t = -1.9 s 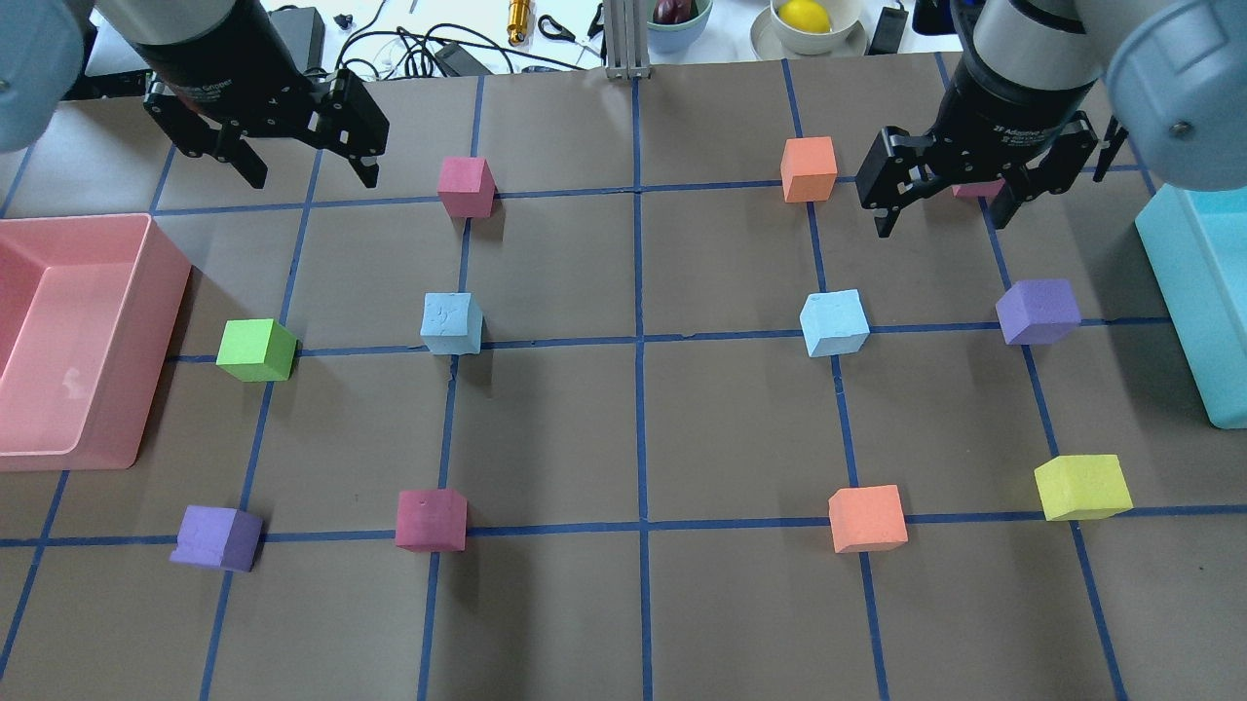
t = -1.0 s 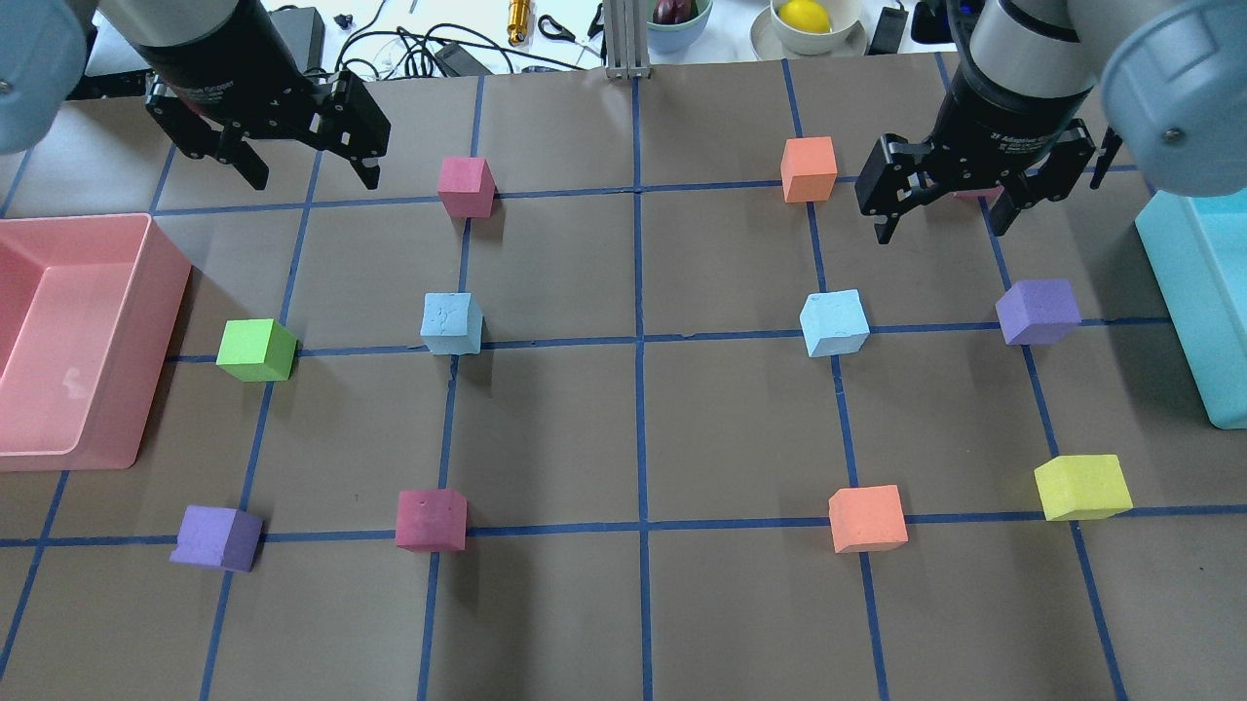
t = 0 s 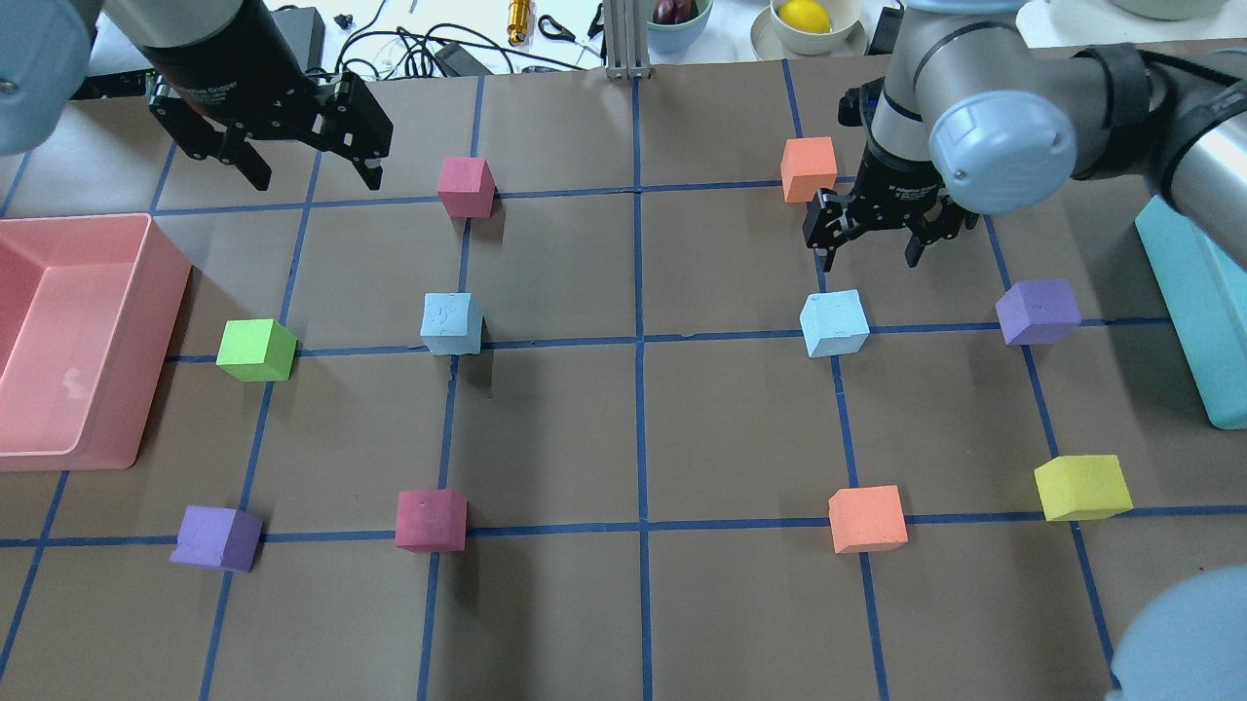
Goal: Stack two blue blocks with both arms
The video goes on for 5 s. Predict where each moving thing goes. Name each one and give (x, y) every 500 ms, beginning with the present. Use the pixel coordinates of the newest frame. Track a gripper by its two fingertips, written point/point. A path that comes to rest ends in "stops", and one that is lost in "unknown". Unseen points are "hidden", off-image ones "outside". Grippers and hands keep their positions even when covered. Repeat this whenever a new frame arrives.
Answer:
light blue block: (834, 323) (834, 323) (833, 323) (829, 325) (803, 320) (736, 321) (671, 350) (647, 363) stops
robot's left gripper: (272, 182)/(373, 181) (272, 183)/(374, 182) (272, 183)/(374, 182) (272, 183)/(374, 182) (272, 183)/(374, 182) (272, 183)/(374, 182) (272, 183)/(374, 182) (273, 183)/(375, 182) (272, 183)/(374, 182) (271, 184)/(372, 184) (302, 221)/(395, 220)
robot's right gripper: (830, 264)/(908, 260) (815, 304)/(887, 299) (804, 319)/(873, 315) (796, 311)/(844, 310) (797, 309)/(835, 309) (715, 304)/(754, 306) (652, 337)/(691, 343) (627, 348)/(665, 353) (625, 353)/(663, 359) (622, 347)/(672, 354) (621, 310)/(690, 321)

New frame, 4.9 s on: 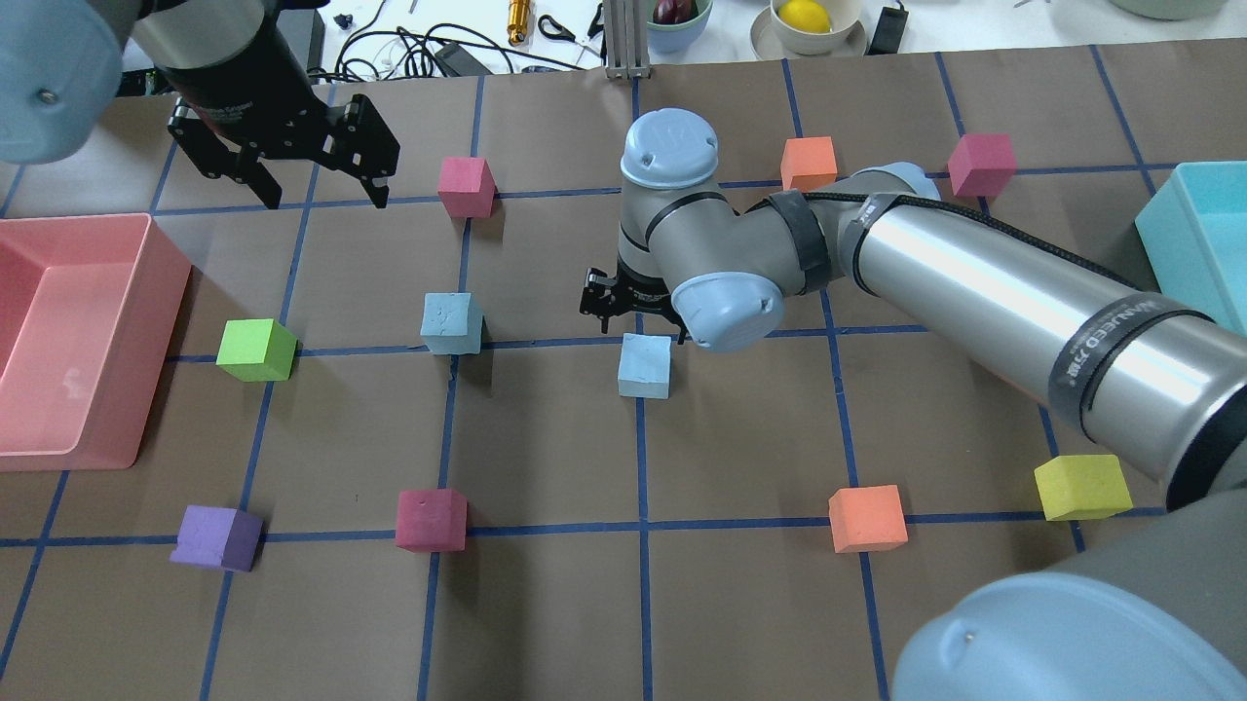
light blue block: (452, 323) (452, 323) (452, 323) (454, 325) (468, 311) (549, 291) (623, 329) (646, 341) stops
robot's left gripper: (293, 213)/(389, 212) (381, 273)/(456, 271) (414, 303)/(480, 302) (437, 321)/(474, 320) (459, 301)/(498, 299) (563, 289)/(605, 286) (621, 328)/(661, 326) (626, 340)/(666, 340) (631, 330)/(670, 330) (621, 345)/(670, 344) (595, 309)/(671, 306)
robot's right gripper: (616, 317)/(685, 328) (683, 251)/(759, 262) (742, 216)/(831, 225) (770, 242)/(865, 238) (836, 220)/(933, 216) (858, 215)/(957, 213) (851, 225)/(949, 223) (853, 230)/(950, 229) (855, 231)/(953, 229) (855, 248)/(952, 247) (855, 251)/(953, 250)

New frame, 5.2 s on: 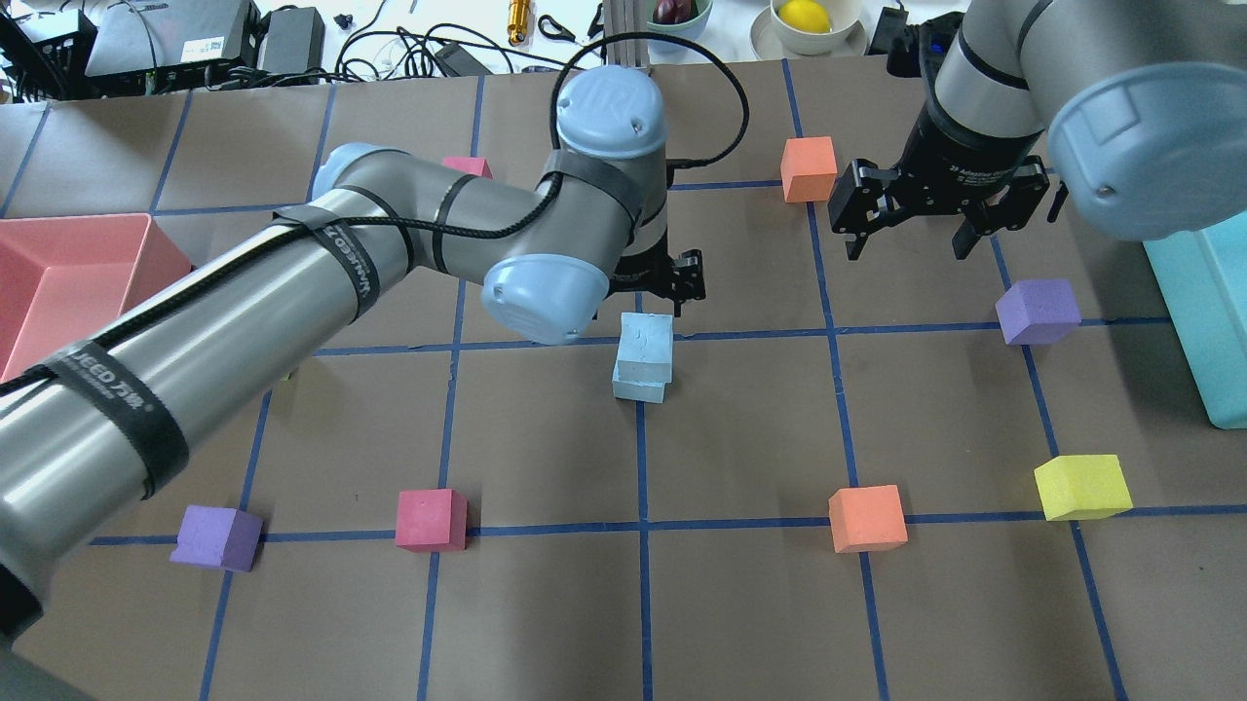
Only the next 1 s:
robot's left gripper: (564, 278)/(642, 275) (371, 197)/(461, 199) (285, 216)/(384, 220)

